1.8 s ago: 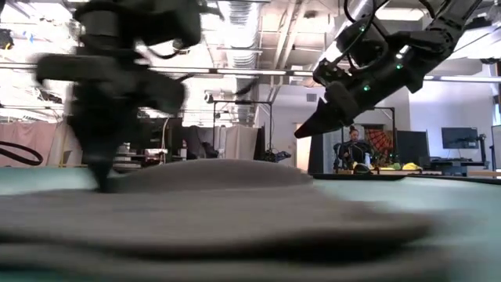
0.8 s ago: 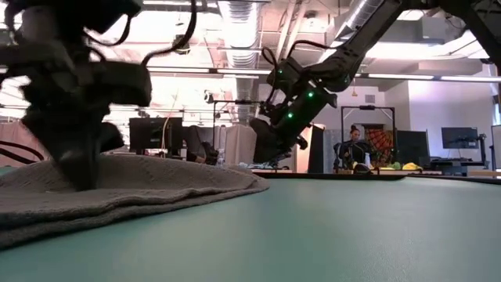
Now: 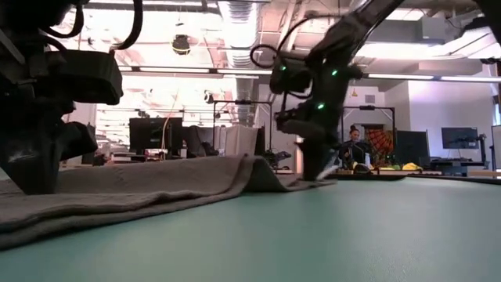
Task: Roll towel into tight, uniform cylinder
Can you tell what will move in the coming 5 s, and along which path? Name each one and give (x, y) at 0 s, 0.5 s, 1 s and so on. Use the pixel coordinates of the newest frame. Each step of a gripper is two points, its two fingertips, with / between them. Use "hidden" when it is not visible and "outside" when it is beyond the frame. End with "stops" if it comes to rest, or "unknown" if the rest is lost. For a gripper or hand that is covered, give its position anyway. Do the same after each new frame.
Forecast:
grey towel: (135, 194) (137, 194) (140, 194) (142, 194) (150, 197) (151, 198) (149, 199) (152, 198) (162, 195) (160, 196) (153, 199)
robot's left gripper: (22, 212)/(22, 212) (7, 214)/(7, 214) (7, 210)/(7, 210) (10, 210)/(10, 210) (11, 210)/(11, 210) (14, 207)/(14, 207) (2, 205)/(2, 205) outside outside outside outside
robot's right gripper: (307, 192)/(309, 191) (316, 139)/(318, 139) (316, 178)/(328, 179) (316, 185)/(324, 185) (318, 176)/(318, 176) (323, 161)/(324, 161) (322, 178)/(327, 178) (329, 176)/(330, 176) (356, 157)/(356, 157) (359, 176)/(359, 176) (357, 190)/(358, 189)

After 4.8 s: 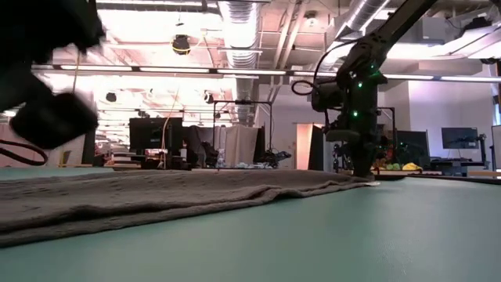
robot's left gripper: outside outside outside outside outside outside outside outside outside (52, 144)/(52, 144) (145, 200)/(145, 200)
robot's right gripper: (361, 187)/(361, 187) (355, 189)/(355, 189) (358, 189)/(358, 189) (358, 189)/(358, 189) (358, 189)/(358, 189) (361, 175)/(366, 174) (350, 169)/(356, 169) (356, 202)/(361, 201) (350, 171)/(356, 171) (334, 193)/(340, 193) (341, 199)/(345, 198)

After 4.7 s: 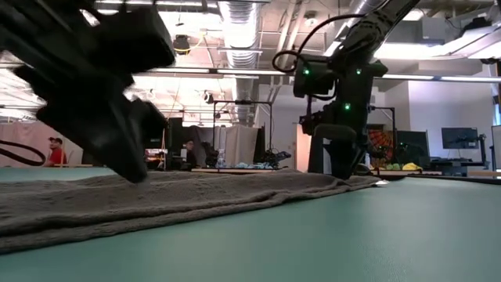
grey towel: (150, 202) (153, 202) (155, 203) (157, 203) (160, 201) (173, 196) (184, 192) (185, 193) (186, 194) (181, 196) (171, 199)
robot's left gripper: (140, 177)/(140, 177) (146, 200)/(146, 200) (137, 201)/(137, 201) (95, 208)/(95, 208) (170, 128)/(170, 128) (189, 190)/(189, 190) (193, 192)/(193, 192) (190, 193)/(190, 193) (172, 199)/(172, 199) (175, 183)/(175, 183) (135, 188)/(135, 188)
robot's right gripper: (339, 205)/(343, 204) (336, 177)/(338, 178) (271, 171)/(275, 172) (276, 186)/(282, 186) (291, 158)/(295, 159) (309, 191)/(312, 190) (310, 163)/(312, 164) (323, 187)/(321, 187) (362, 196)/(357, 195) (349, 176)/(349, 173) (342, 197)/(345, 193)

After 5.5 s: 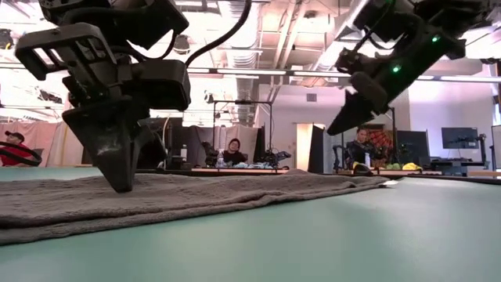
grey towel: (160, 201) (160, 201) (160, 201) (160, 201) (160, 201) (160, 201) (152, 202) (149, 203) (142, 204) (129, 211) (129, 211)
robot's left gripper: (124, 187)/(124, 187) (141, 160)/(141, 160) (210, 98)/(210, 98) (200, 115)/(200, 115) (190, 120)/(190, 120) (151, 118)/(151, 118) (125, 195)/(125, 195) (124, 126)/(124, 126) (75, 148)/(75, 147) (51, 182)/(51, 182) (57, 81)/(57, 81)
robot's right gripper: (326, 138)/(329, 139) (328, 143)/(331, 144) (328, 143)/(332, 144) (327, 143)/(332, 145) (322, 134)/(327, 138) (327, 178)/(332, 177) (317, 170)/(323, 169) (311, 141)/(316, 144) (309, 198)/(316, 196) (275, 152)/(281, 152) (264, 132)/(269, 136)

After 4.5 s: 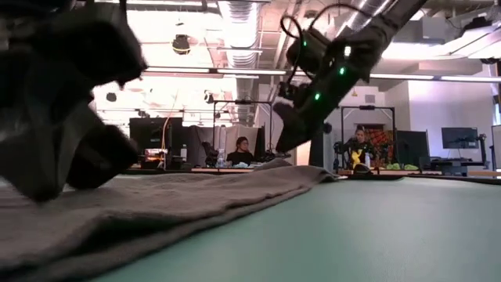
grey towel: (129, 211) (129, 211) (129, 211) (129, 213) (129, 214) (129, 215) (124, 208) (114, 185) (135, 187) (146, 192) (148, 199)
robot's left gripper: (51, 182)/(51, 182) (57, 81)/(57, 81) outside outside outside outside outside (29, 134)/(29, 134) (68, 190)/(68, 190) (77, 194)/(75, 193) (93, 152)/(86, 144)
robot's right gripper: (275, 152)/(281, 152) (264, 132)/(269, 136) (165, 120)/(170, 118) (154, 139)/(161, 135) (174, 155)/(180, 150) (280, 64)/(273, 66) outside outside outside (120, 140)/(133, 143) (144, 211)/(155, 207)

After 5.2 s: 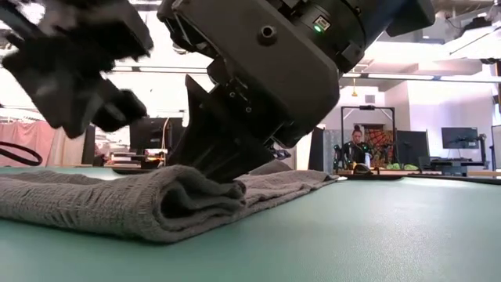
grey towel: (149, 203) (150, 203) (160, 201) (174, 204) (173, 204) (166, 206) (157, 202) (157, 202) (157, 201) (176, 180) (231, 171)
robot's left gripper: (76, 132)/(66, 125) (35, 124)/(20, 122) (20, 161)/outside (18, 203)/outside (10, 212)/outside (12, 212)/outside (14, 158)/outside outside outside outside outside
robot's right gripper: (152, 217)/(163, 212) (154, 213)/(165, 208) (167, 120)/(175, 123) (168, 72)/(174, 84) (237, 136)/(222, 131) (248, 228)/(227, 203) (236, 239)/(230, 219) (237, 241)/(233, 223) (239, 240)/(241, 232) (334, 239)/(332, 239) (426, 189)/(426, 192)

